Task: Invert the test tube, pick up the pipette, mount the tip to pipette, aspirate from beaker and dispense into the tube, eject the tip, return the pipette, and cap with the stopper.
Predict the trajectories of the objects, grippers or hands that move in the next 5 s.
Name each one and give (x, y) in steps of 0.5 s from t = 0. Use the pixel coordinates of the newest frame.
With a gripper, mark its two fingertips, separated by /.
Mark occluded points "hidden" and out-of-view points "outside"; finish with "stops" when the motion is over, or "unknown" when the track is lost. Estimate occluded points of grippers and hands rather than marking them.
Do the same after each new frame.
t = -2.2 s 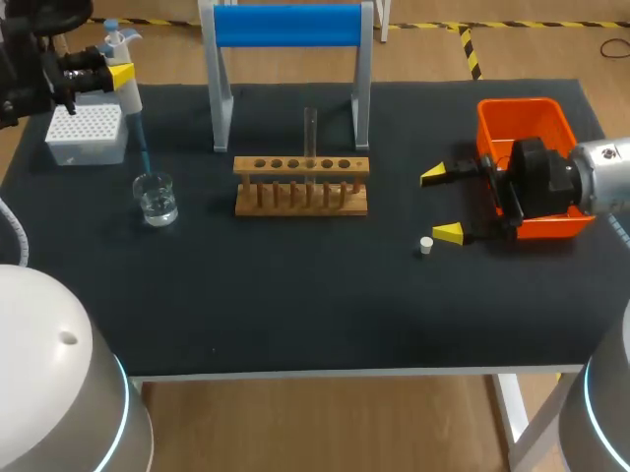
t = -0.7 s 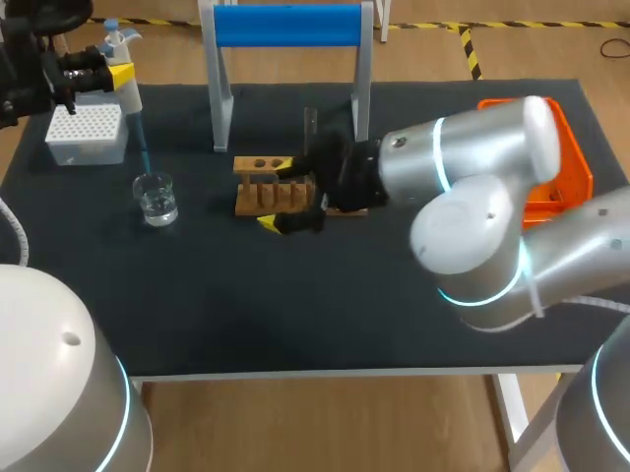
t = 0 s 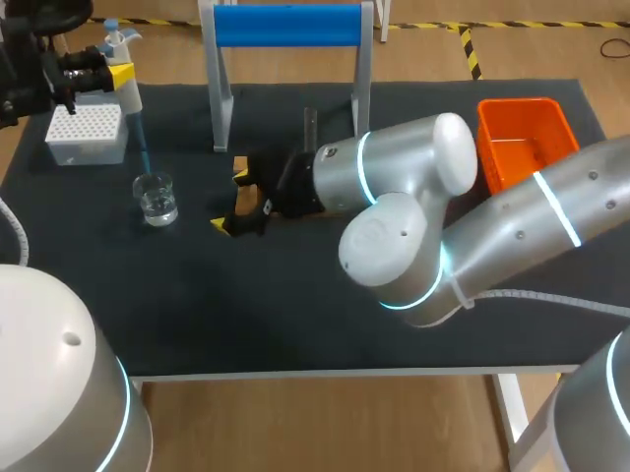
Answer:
white and blue pipette with tip: (129, 96) (129, 96) (129, 96) (129, 98) (131, 105) (133, 113) (134, 119) (136, 124) (138, 129) (138, 133) (139, 134)
robot's left gripper: (127, 56)/(133, 66) (126, 56)/(132, 66) (126, 56)/(132, 66) (126, 56)/(132, 66) (126, 58)/(132, 68) (130, 74)/(136, 83) (132, 81)/(139, 91) (135, 87)/(141, 96) (135, 92)/(141, 101) (135, 97)/(142, 105) (136, 98)/(142, 106)
robot's right gripper: (213, 223)/(231, 185) (200, 232)/(220, 194) stops

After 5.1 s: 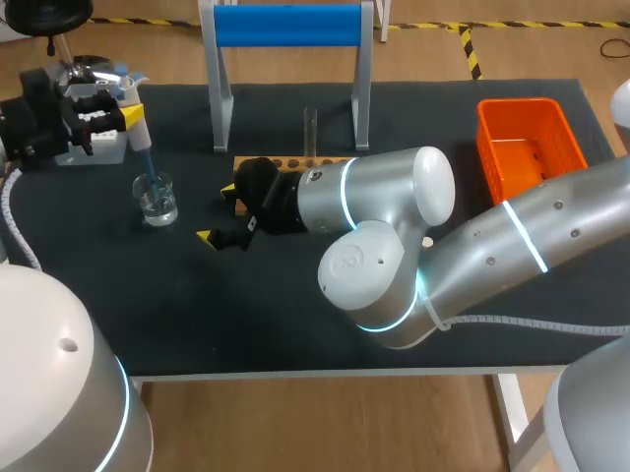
robot's right gripper: (198, 235)/(219, 197) (198, 235)/(219, 197) (192, 228)/(212, 189) (193, 200)/(208, 156) (210, 166)/(221, 122) (219, 128)/(219, 100) (199, 93)/(199, 93) (170, 76)/(170, 76) (146, 64)/(146, 64) (125, 62)/(125, 62) (113, 60)/(113, 60)

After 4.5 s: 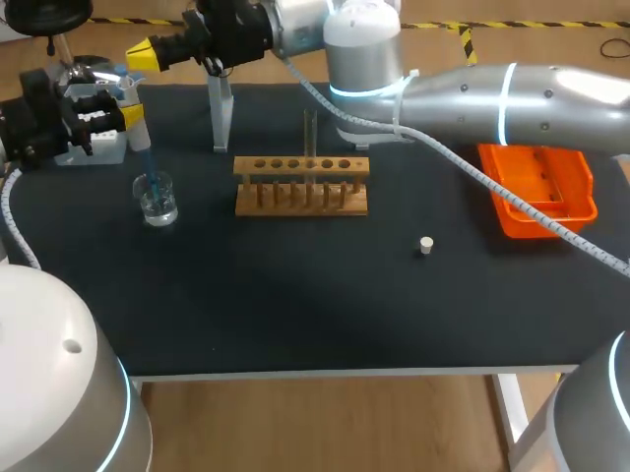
robot's right gripper: (125, 62)/(125, 62) (113, 60)/(113, 60) (105, 60)/(105, 60) (102, 63)/(102, 63) (101, 67)/(101, 67) (103, 72)/(103, 72) (108, 81)/(108, 81) (106, 77)/(106, 77) (114, 62)/(109, 46) (185, 68)/(175, 35) (262, 81)/(255, 49)

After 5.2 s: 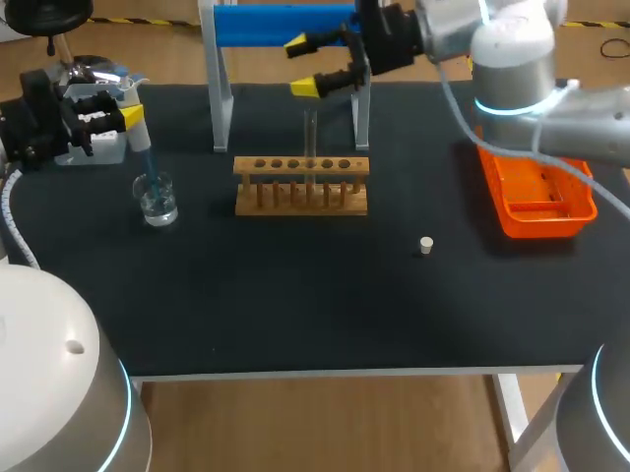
robot's right gripper: (288, 88)/(282, 55) (323, 108)/(319, 74) (328, 132)/(325, 97) (322, 150)/(319, 116) (310, 156)/(308, 121) (297, 154)/(296, 118) stops

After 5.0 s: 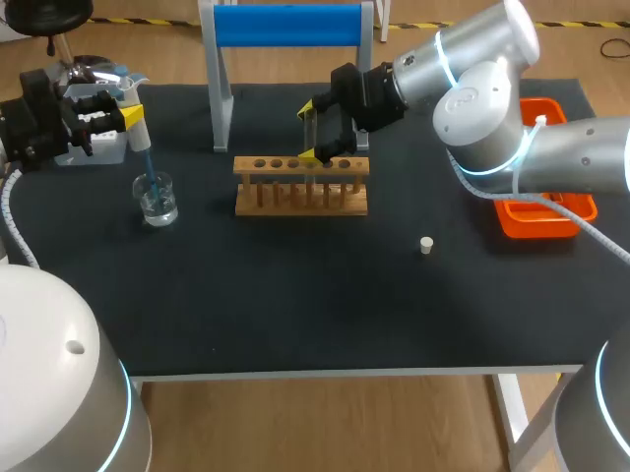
white and blue pipette with tip: (139, 136) (136, 127) (137, 108) (153, 85) (192, 58) (230, 40) (269, 21) (297, 10) (307, 12) (308, 18) (309, 23)
robot's left gripper: (135, 98)/(141, 106) (131, 88)/(138, 97) (127, 74)/(134, 83) (149, 44)/(156, 54) (198, 9)/(203, 20) outside outside outside outside outside outside

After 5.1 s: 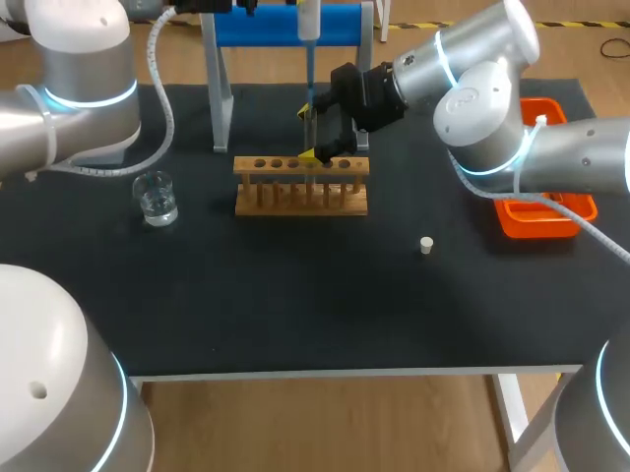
white and blue pipette with tip: (309, 25) (305, 26) (309, 23) (311, 26) (311, 30) (306, 32) (308, 33) (309, 39) (309, 43) (310, 47) (309, 52)
robot's left gripper: outside outside outside outside outside outside outside outside outside/(320, 4) outside/(321, 8) (317, 4)/(320, 13)

